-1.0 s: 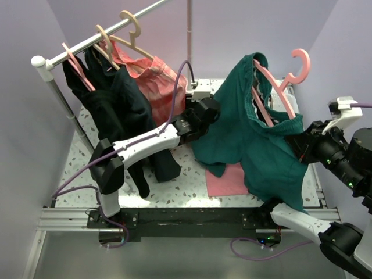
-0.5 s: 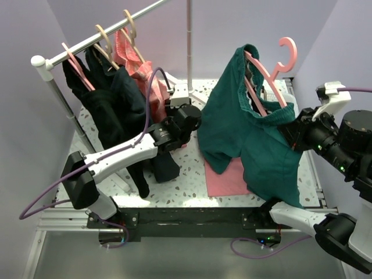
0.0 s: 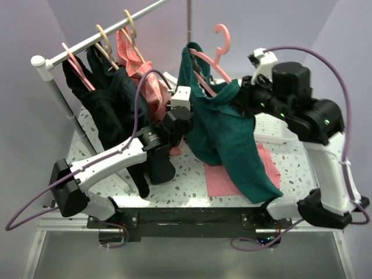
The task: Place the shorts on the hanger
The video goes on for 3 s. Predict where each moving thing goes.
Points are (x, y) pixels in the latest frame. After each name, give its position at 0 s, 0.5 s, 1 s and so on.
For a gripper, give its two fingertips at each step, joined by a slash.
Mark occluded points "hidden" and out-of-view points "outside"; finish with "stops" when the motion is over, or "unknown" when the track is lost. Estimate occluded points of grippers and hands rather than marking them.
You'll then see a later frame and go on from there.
dark green shorts: (228, 122) (199, 98) (187, 89) (180, 81) (177, 84) stops
pink plastic hanger: (210, 64) (182, 42) (170, 35) (160, 31) (153, 33) stops
pink patterned shorts: (147, 89) (149, 89) (151, 88) (152, 89) (155, 91) stops
robot's left gripper: (182, 113)/(191, 114) (193, 124)/(201, 132) (188, 139)/(195, 149) (186, 145)/(192, 154) (185, 145)/(192, 156) (184, 139)/(197, 157) (185, 140)/(201, 154)
robot's right gripper: (233, 101)/(235, 101) (205, 77)/(206, 76) (189, 66)/(191, 66) (175, 62)/(177, 62) (172, 65)/(176, 63) (181, 72)/(203, 65) (216, 126)/(235, 122)

